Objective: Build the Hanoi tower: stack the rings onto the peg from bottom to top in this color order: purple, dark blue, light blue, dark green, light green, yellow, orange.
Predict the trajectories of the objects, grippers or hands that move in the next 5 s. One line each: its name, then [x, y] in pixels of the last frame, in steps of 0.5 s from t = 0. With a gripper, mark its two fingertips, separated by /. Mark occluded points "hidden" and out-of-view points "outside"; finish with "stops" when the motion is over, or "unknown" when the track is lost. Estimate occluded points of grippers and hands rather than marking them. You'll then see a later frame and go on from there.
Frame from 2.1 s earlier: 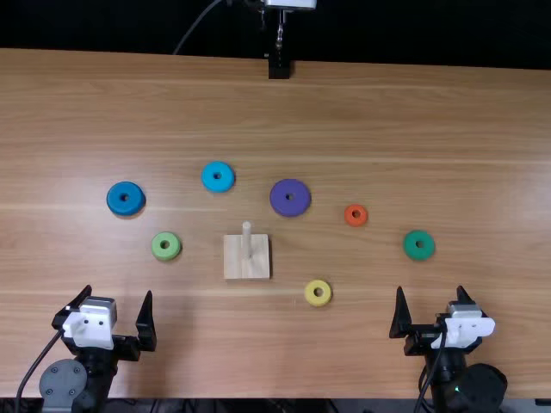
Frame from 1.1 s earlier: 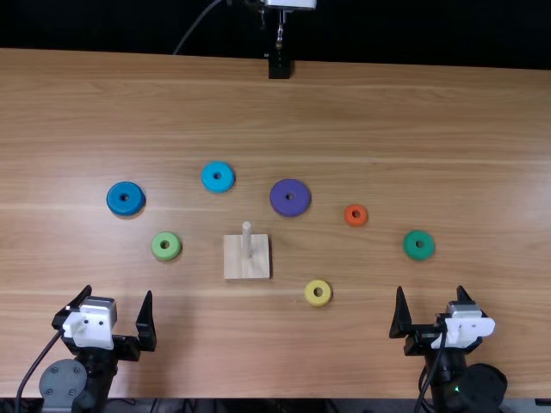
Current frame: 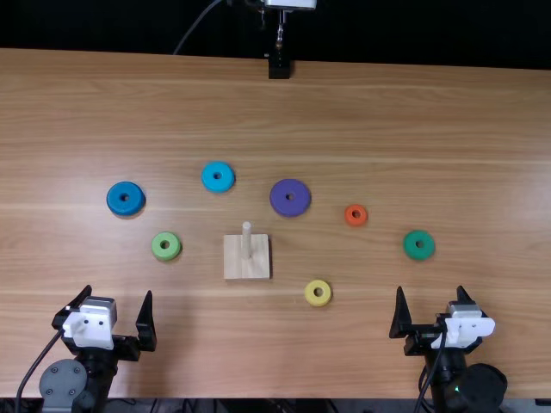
purple ring: [290, 197] [290, 197] [290, 197] [290, 197] [290, 197] [290, 197] hidden [290, 197] [290, 197] [297, 205] [308, 218]
robot's right gripper: [399, 288]/[457, 286] [412, 286]/[473, 286] [416, 257]/[485, 248] [331, 259]/[387, 237] [292, 228]/[343, 210] [269, 205]/[317, 189] [263, 202]/[308, 188] [262, 201]/[307, 188] [266, 200]/[310, 188] [270, 198]/[306, 188] [284, 221]/[323, 209]

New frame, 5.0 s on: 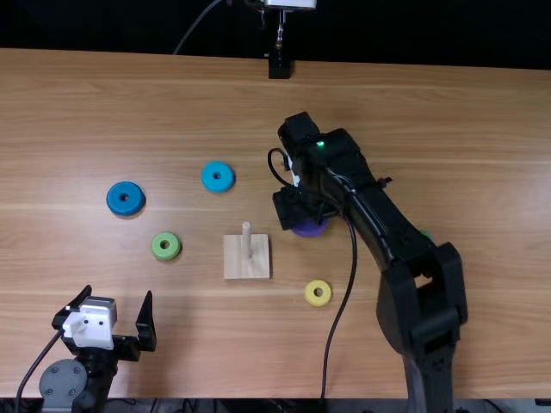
purple ring: [308, 218] [312, 198] [273, 220] hidden hidden hidden hidden [248, 231] [246, 256] stops
robot's right gripper: [284, 221]/[323, 209] [286, 197]/[330, 183] [245, 237]/[289, 210] [241, 233]/[285, 207] [228, 235]/[271, 209] [217, 233]/[258, 206] [217, 234]/[259, 208] [220, 239]/[263, 212] [218, 242]/[265, 211] [210, 182]/[262, 154] [342, 160]/[401, 153]

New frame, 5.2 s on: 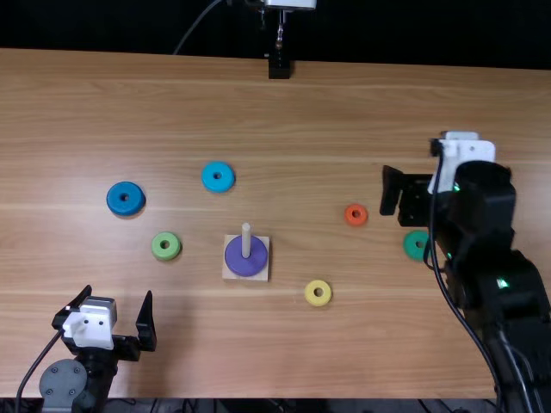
robot's left gripper: [94, 288]/[150, 293] [94, 288]/[150, 293] [94, 288]/[150, 293] [94, 288]/[150, 293] [94, 288]/[150, 293] [94, 288]/[150, 293] [94, 288]/[150, 293] [94, 288]/[150, 293] [93, 289]/[149, 294] [60, 265]/[126, 268] [61, 227]/[122, 223]
robot's right gripper: [381, 166]/[442, 164] [426, 185]/[492, 188] [432, 238]/[497, 242] [418, 267]/[479, 271] [410, 278]/[468, 283] [404, 282]/[462, 284] [403, 287]/[459, 289] stops

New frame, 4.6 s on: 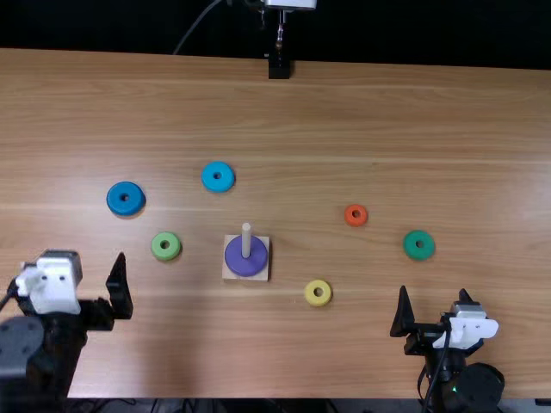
dark blue ring: [126, 199] [126, 199] [126, 199] hidden hidden hidden [126, 200] [125, 212] [122, 220] [115, 221] hidden
robot's left gripper: [57, 254]/[123, 255] [63, 226]/[122, 221] [80, 210]/[132, 202] [104, 207]/[152, 201] [101, 206]/[150, 208] [102, 205]/[150, 209] [102, 200]/[150, 204] [109, 200]/[144, 203] [103, 219]/[141, 222] [101, 228]/[143, 233] [143, 225]/[185, 240]

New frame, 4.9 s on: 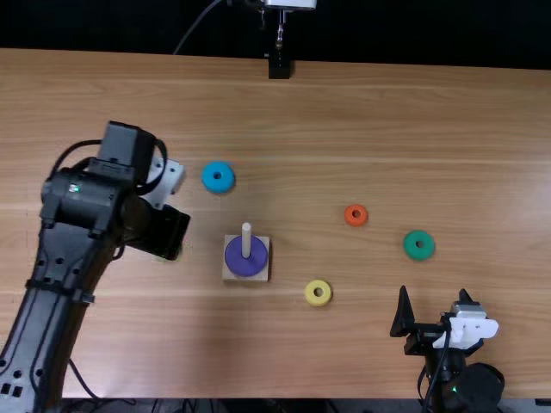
dark blue ring: hidden [215, 224] hidden hidden hidden [245, 253] stops
robot's left gripper: [135, 223]/[177, 237] [177, 218]/[218, 235] [206, 215]/[245, 233] [222, 221]/[261, 240] [224, 222]/[262, 240] [221, 224]/[266, 245] [227, 207]/[277, 231] [176, 161]/[234, 175] [146, 189]/[203, 199] [152, 199]/[205, 207] [163, 182]/[215, 190]

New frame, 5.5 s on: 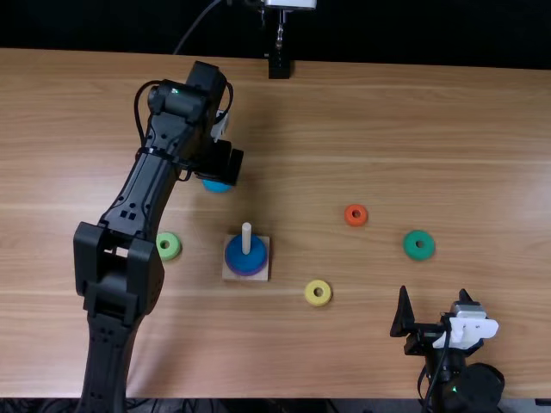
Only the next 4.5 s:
light blue ring: [218, 176] [218, 176] [218, 176] [218, 176] [218, 176] [216, 176] [212, 176] [205, 160] [197, 178] [190, 193]
robot's left gripper: [181, 169]/[230, 178] [194, 178]/[240, 189] [195, 178]/[242, 188] [198, 175]/[243, 186] [196, 168]/[240, 181] [190, 166]/[231, 177] [195, 168]/[226, 177] [190, 149]/[224, 159] [175, 178]/[211, 187] [177, 189]/[216, 197]

